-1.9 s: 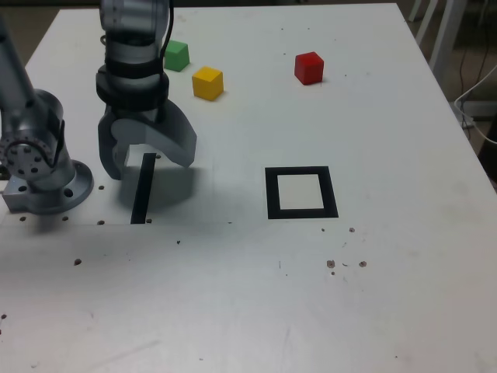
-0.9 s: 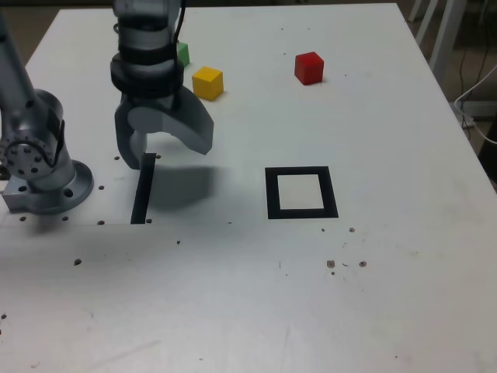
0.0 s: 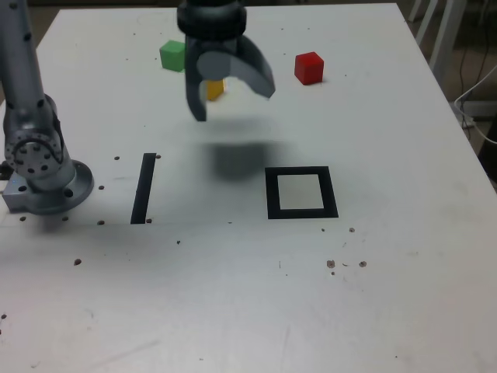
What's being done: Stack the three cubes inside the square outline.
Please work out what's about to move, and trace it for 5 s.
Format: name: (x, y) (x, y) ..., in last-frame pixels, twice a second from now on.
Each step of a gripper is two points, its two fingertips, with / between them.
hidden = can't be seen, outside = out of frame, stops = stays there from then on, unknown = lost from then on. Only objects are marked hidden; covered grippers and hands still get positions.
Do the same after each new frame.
red cube: (309, 68) (309, 68) (309, 68) (309, 68) (309, 68) (309, 68) (309, 68) (307, 69) (300, 67) (297, 79) (290, 110)
gripper: (270, 114)/(207, 113) (301, 85)/(242, 88) (321, 67)/(269, 73) (333, 62)/(283, 68) (342, 69)/(293, 73) (343, 71)/(297, 76) (326, 79)/(296, 81) (313, 80)/(297, 81) (307, 78)/(291, 79) (305, 92)/(288, 91) (303, 127)/(283, 126)

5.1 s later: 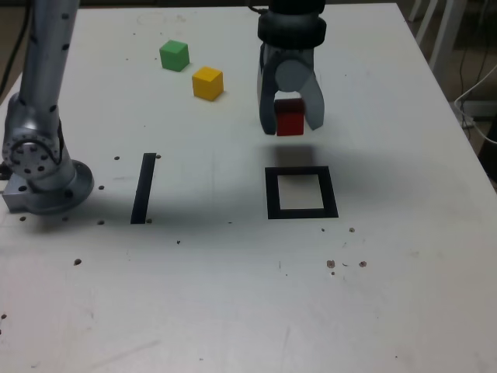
red cube: (289, 117) (285, 149) (291, 173) (297, 184) (301, 186) stops
gripper: (301, 134)/(280, 133) (292, 169)/(270, 168) (304, 191)/(281, 189) (319, 203)/(288, 200) (345, 206)/(286, 199) (339, 168)/(273, 166) (289, 108)/(231, 113) (254, 74)/(205, 85) (230, 80)/(189, 90) (222, 92)/(192, 98) (208, 98)/(195, 100)

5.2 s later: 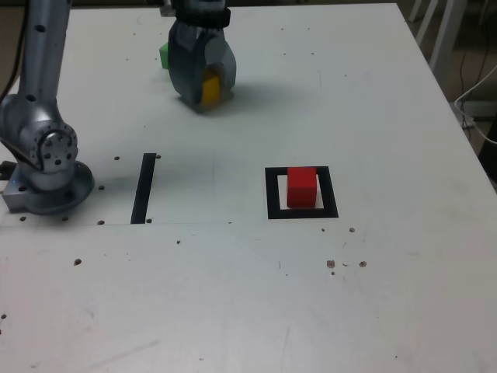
yellow cube: (207, 88) (211, 89) (226, 94) (251, 102) (271, 117) (285, 140) (297, 157) (302, 161) (305, 164) stops
gripper: (209, 100)/(195, 102) (216, 102)/(201, 103) (233, 105)/(217, 107) (259, 119)/(240, 118) (281, 133)/(259, 131) (294, 159)/(272, 155) (306, 176)/(284, 172) (310, 179)/(288, 174) (346, 186)/(288, 175) (341, 177)/(279, 166) (302, 117)/(243, 114)

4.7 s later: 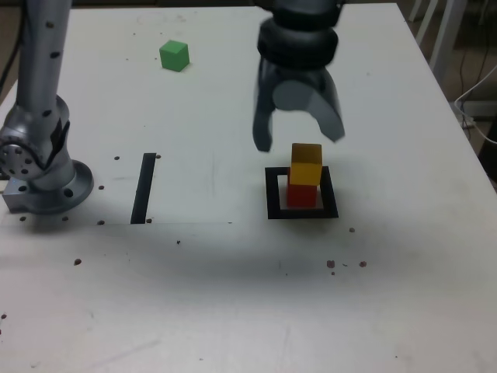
green cube: (175, 56) (175, 56) (175, 56) (175, 56) (175, 56) (175, 56) (176, 57) (176, 58) (184, 59) (207, 58) (229, 55)
gripper: (334, 151)/(271, 143) (280, 100)/(225, 99) (244, 69)/(193, 73) (207, 48)/(164, 55) (198, 46)/(162, 54) (194, 56)/(161, 63) (180, 66)/(167, 68) (179, 67)/(168, 69) (183, 68)/(171, 70) (212, 68)/(199, 69) (235, 67)/(220, 68)

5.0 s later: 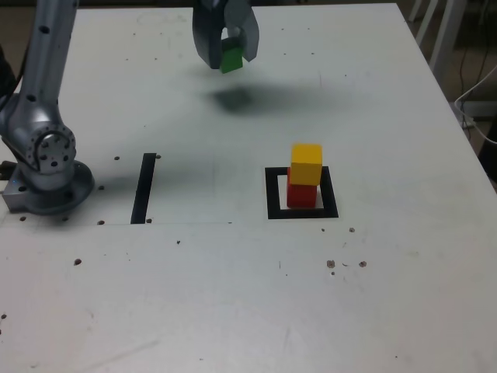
green cube: (229, 55) (253, 61) (273, 70) (292, 88) (301, 113) (302, 127) (302, 133) (306, 139) stops
gripper: (235, 67)/(220, 68) (261, 75)/(243, 75) (282, 85)/(261, 83) (303, 103)/(281, 100) (312, 131)/(289, 126) (312, 144)/(289, 139) (311, 149)/(289, 143) (345, 159)/(286, 143) (346, 161)/(284, 144) (317, 124)/(244, 109) (221, 129)/(147, 113)

